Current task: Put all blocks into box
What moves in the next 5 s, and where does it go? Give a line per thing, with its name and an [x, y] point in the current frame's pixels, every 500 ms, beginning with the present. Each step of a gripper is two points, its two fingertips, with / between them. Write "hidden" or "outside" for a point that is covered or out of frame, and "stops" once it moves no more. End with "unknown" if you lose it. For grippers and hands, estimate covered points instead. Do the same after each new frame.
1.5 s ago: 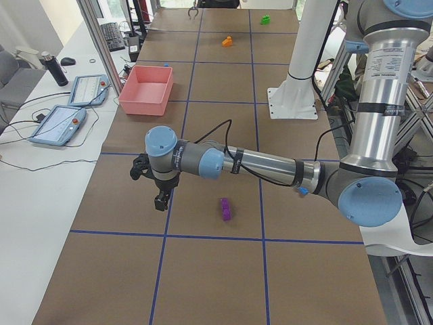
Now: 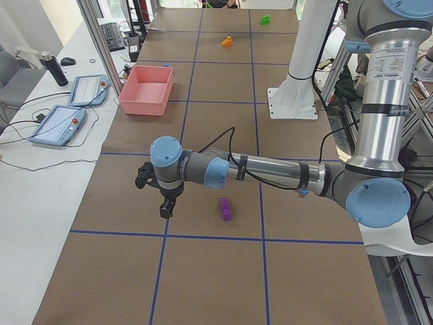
green block: [265, 20] [265, 20] [265, 20] [265, 20] [265, 20] [265, 20] [262, 21] [259, 22] [240, 23] [213, 24] [194, 30]
robot's left gripper: [170, 215]/[179, 194] [170, 214]/[179, 193] [167, 212]/[177, 191] [162, 207]/[174, 187] [161, 205]/[174, 185] [163, 203]/[176, 183] [163, 200]/[176, 181] [164, 200]/[177, 181] [178, 203]/[190, 183] [203, 175]/[214, 157] [225, 162]/[237, 148]
robot's right gripper: [204, 9]/[203, 4] [212, 13]/[209, 8] [227, 16]/[224, 11] [242, 17]/[237, 12] [255, 18]/[249, 14] [263, 20]/[258, 16] [266, 22]/[262, 19] [265, 23]/[263, 22] [241, 24]/[240, 23] [212, 25]/[213, 24] [197, 31]/[198, 30]

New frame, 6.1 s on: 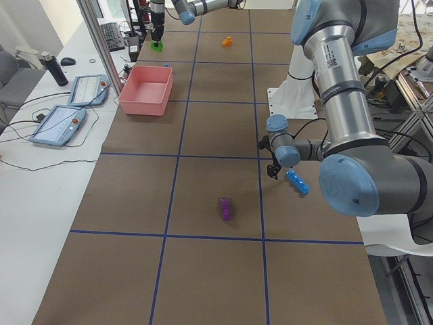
green block: [157, 47] [155, 62] [154, 76] [155, 82] [157, 89] [158, 94] stops
long blue block: [298, 182] [298, 182] [294, 179] [253, 152] [213, 124] [178, 100] hidden hidden hidden hidden hidden
robot's left gripper: [282, 179]/[296, 168] [288, 182]/[301, 172] [289, 180]/[296, 175] [259, 163]/[262, 159] [202, 123]/[205, 119] [161, 87]/[163, 83] [140, 80]/[142, 77] [133, 81]/[137, 75] [135, 81]/[141, 70] [146, 104]/[154, 93] [166, 150]/[181, 142]
robot's right gripper: [153, 51]/[155, 49] [152, 69]/[155, 67] [152, 78]/[157, 74] [150, 67]/[157, 63] [156, 48]/[162, 45] [173, 39]/[177, 36] [195, 35]/[197, 32] [214, 41]/[213, 38] [223, 44]/[220, 39] [229, 43]/[226, 39] [230, 43]/[229, 42]

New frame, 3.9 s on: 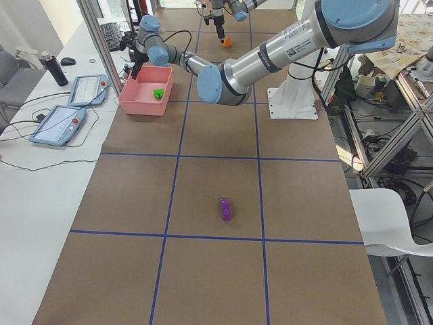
orange block: [227, 42] [227, 42] [226, 42] [214, 42] [193, 48] [169, 56] [153, 65] [156, 77] [158, 85] stops
purple block: [225, 209] [225, 209] [225, 209] [225, 209] [225, 209] [225, 209] [225, 209] [225, 209] [220, 200] [205, 176] [178, 135]
robot's left gripper: [134, 80]/[140, 69] [144, 99]/[152, 88] [163, 144]/[177, 136] [189, 180]/[208, 175] [205, 205]/[225, 199] [209, 215]/[228, 208] [214, 215]/[232, 208] [217, 216]/[233, 210] [220, 212]/[228, 209] [202, 181]/[208, 177] [169, 128]/[173, 123]
robot's right gripper: [222, 44]/[219, 40] [229, 43]/[225, 38] [230, 43]/[228, 42] [221, 44]/[221, 42] [186, 43]/[188, 41] [158, 54]/[161, 52] [153, 66]/[156, 63] [154, 73]/[158, 69] [147, 60]/[155, 54] [156, 52]/[161, 45] [163, 52]/[167, 45]

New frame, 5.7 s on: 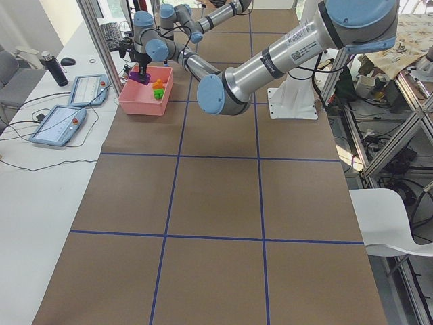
purple block: [139, 78] [140, 80] [142, 86] [145, 92] [147, 97] stops
small blue block: [166, 66] hidden hidden hidden hidden hidden hidden [157, 87] stops
robot's left gripper: [143, 83]/[144, 79] [144, 86]/[144, 82] [138, 76]/[140, 67] [135, 75]/[139, 62] [132, 121]/[142, 108] [141, 172]/[154, 156] [162, 188]/[174, 169] [168, 195]/[181, 176] [172, 203]/[185, 184] [176, 208]/[188, 188] [176, 207]/[187, 186]
robot's right gripper: [166, 64]/[170, 57] [164, 70]/[168, 63] [165, 72]/[168, 66] [160, 65]/[162, 63] [151, 62]/[153, 60] [152, 73]/[157, 70] [168, 49]/[174, 43] [198, 15]/[200, 8] [215, 0]/outside stops

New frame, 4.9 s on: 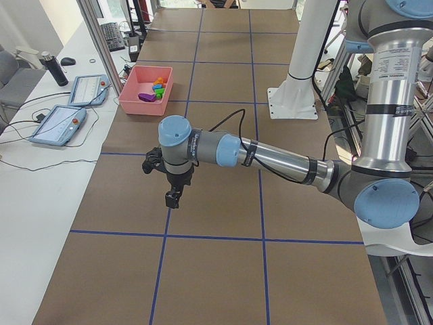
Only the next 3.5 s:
robot's left gripper: [176, 207]/[187, 186] [179, 206]/[188, 185] [178, 204]/[187, 183] [180, 206]/[189, 184] [181, 207]/[190, 186] [187, 208]/[196, 186] [186, 207]/[195, 185] [185, 205]/[194, 183]
robot's right gripper: outside [216, 1]/outside [214, 5]/outside [213, 7]/[212, 2] [213, 8]/[212, 2] [214, 10]/[212, 5] stops

